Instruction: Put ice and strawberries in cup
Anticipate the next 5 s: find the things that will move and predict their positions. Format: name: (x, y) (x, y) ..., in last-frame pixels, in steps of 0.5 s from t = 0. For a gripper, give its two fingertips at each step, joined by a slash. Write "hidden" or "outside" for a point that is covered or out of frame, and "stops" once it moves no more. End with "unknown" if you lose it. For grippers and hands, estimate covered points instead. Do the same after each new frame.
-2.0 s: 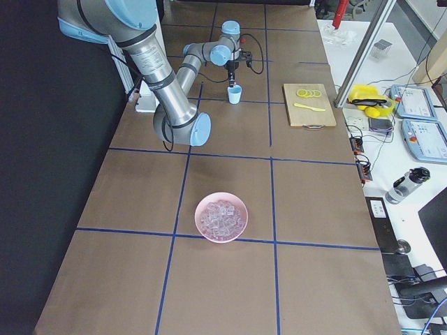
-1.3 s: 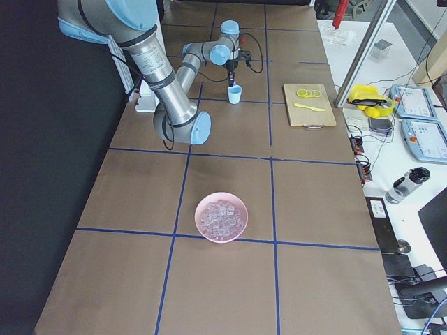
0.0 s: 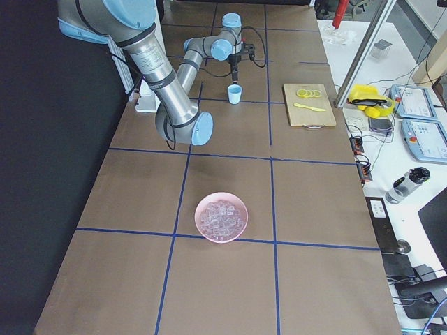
robot's left gripper: outside outside/(249, 4) (245, 17)/(245, 23) (244, 32)/(244, 38) (244, 36)/(244, 43) (243, 36)/(244, 42) (242, 36)/(243, 43) (242, 37)/(243, 43) (243, 39)/(243, 42) (242, 38)/(243, 40) (243, 32)/(244, 35)
robot's right gripper: (234, 72)/(235, 83) (238, 70)/(239, 82) (248, 81)/(250, 95) (257, 101)/(262, 117) (262, 122)/(268, 138) (262, 128)/(269, 145) (262, 129)/(269, 145) (263, 129)/(270, 146) (263, 129)/(269, 146) (263, 130)/(269, 147) (262, 141)/(268, 160)

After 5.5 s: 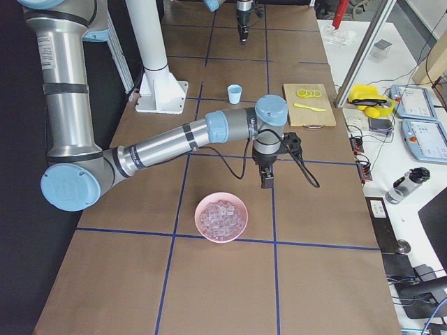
red strawberry: (243, 43) (240, 57) (237, 72) (234, 86) hidden hidden hidden hidden hidden hidden hidden
robot's left gripper: (241, 41)/(242, 44) (237, 62)/(239, 65) (232, 77)/(234, 80) (232, 83)/(233, 87) (231, 84)/(232, 88) (231, 78)/(234, 88) (241, 63)/(242, 72) (250, 38)/(249, 47) (257, 16)/(255, 24) (255, 1)/(252, 8) outside/(249, 1)
robot's right gripper: (259, 164)/(265, 186) (254, 195)/(259, 219) (256, 201)/(261, 225) (256, 201)/(262, 225) (255, 202)/(261, 226) (255, 202)/(260, 226) (253, 207)/(257, 231) stops

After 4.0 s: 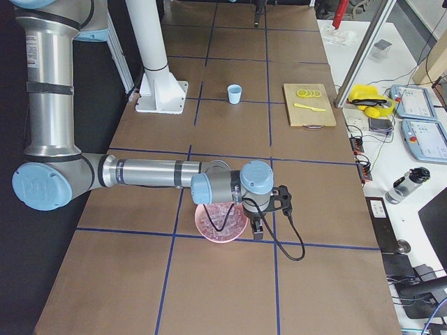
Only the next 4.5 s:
robot's left gripper: (257, 18)/(255, 26) (255, 2)/(253, 9) outside/(249, 1) stops

